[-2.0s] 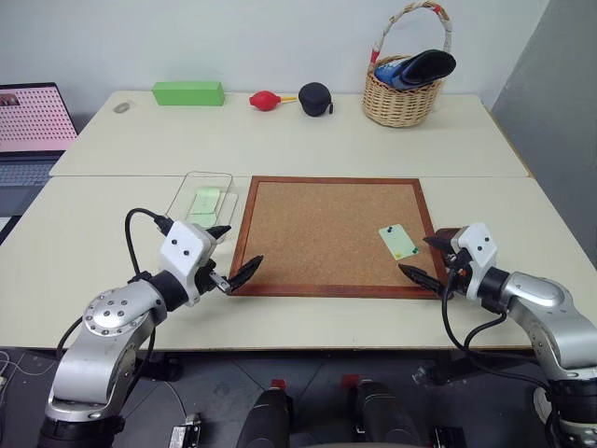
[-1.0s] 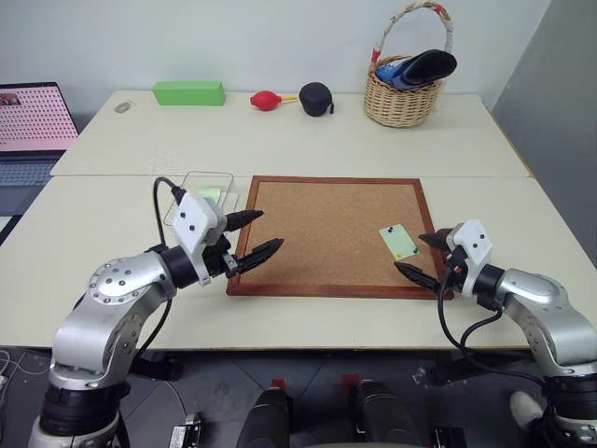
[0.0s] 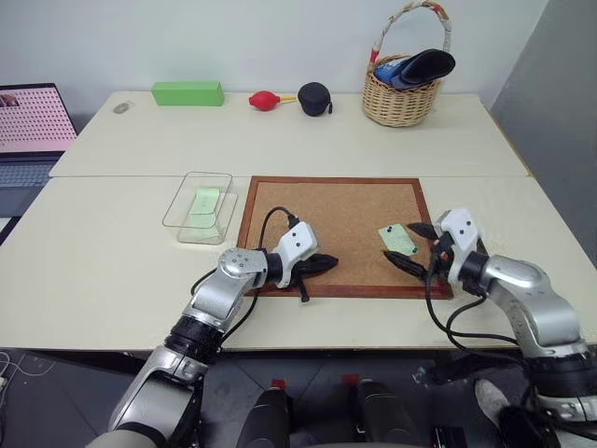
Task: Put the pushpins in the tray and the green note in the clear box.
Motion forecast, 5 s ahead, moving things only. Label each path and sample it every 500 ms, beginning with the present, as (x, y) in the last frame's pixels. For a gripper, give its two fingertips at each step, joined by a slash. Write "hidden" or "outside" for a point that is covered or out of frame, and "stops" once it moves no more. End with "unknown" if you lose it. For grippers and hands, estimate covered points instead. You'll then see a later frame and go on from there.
right gripper: (406, 225)/(382, 251) (398, 220)/(383, 236) (390, 223)/(385, 230) (389, 225)/(387, 229) (389, 213)/(388, 216) (394, 217)/(386, 224) (391, 220)/(383, 227) (394, 220)/(384, 228) (399, 219)/(384, 229) (390, 221)/(385, 225) (409, 227)/(407, 229)

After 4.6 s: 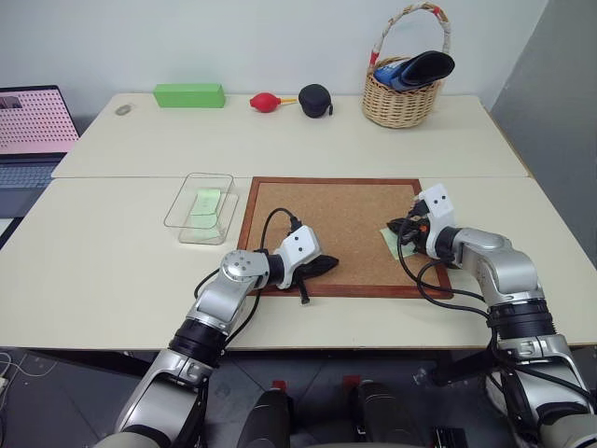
right gripper: (388, 222)/(386, 224) (415, 228)/(413, 230) (441, 233)/(439, 236) (452, 240)/(450, 243) (452, 240)/(451, 243) (453, 242)/(450, 246) (452, 237)/(445, 246) (442, 230)/(436, 235) (422, 241)/(412, 249) (414, 247)/(412, 250) (416, 235)/(414, 238)

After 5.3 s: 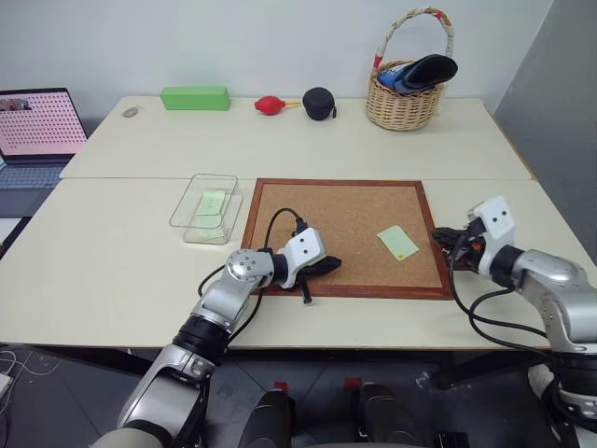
green paper note: (397, 243) (397, 243) (397, 243) (397, 243) (397, 243) (396, 239) (388, 223) (382, 217) (370, 212) (363, 218) (357, 226)
left gripper: (341, 260)/(342, 262) (340, 260)/(341, 262) (340, 260)/(341, 262) (340, 260)/(341, 262) (340, 260)/(341, 262) (341, 260)/(342, 262) (343, 258)/(344, 260) (341, 223)/(347, 239) (357, 199)/(364, 223) (362, 209)/(368, 225) (364, 227)/(368, 231)
right gripper: (433, 230)/(431, 233) (464, 249)/(462, 252) (471, 241)/(458, 250) (436, 243)/(422, 255) (400, 245)/(386, 259) (394, 248)/(393, 252) (389, 230)/(388, 233) (384, 221)/(383, 223) (371, 214)/(370, 217) (365, 212)/(365, 215) (362, 212)/(361, 215)

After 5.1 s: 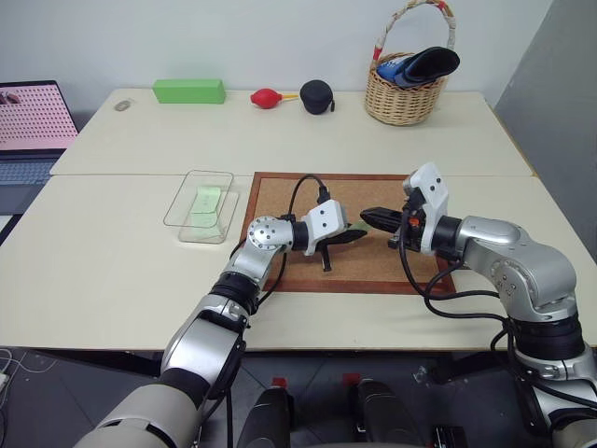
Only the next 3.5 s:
green paper note: (356, 228) (354, 226) (350, 224) (349, 222) (347, 217) (260, 179) (181, 176) (209, 199)
left gripper: (365, 231)/(368, 232) (360, 228)/(364, 231) (354, 225)/(358, 229) (351, 222)/(354, 226) (348, 218)/(351, 222) (261, 185)/(262, 187) (183, 183)/(185, 185) (202, 194)/(205, 196)
right gripper: (361, 212)/(360, 215) (400, 223)/(399, 226) (448, 239)/(446, 241) (468, 245)/(460, 252) (475, 223)/(461, 236) (399, 194)/(388, 215) (340, 200)/(332, 222) (336, 203)/(328, 226)

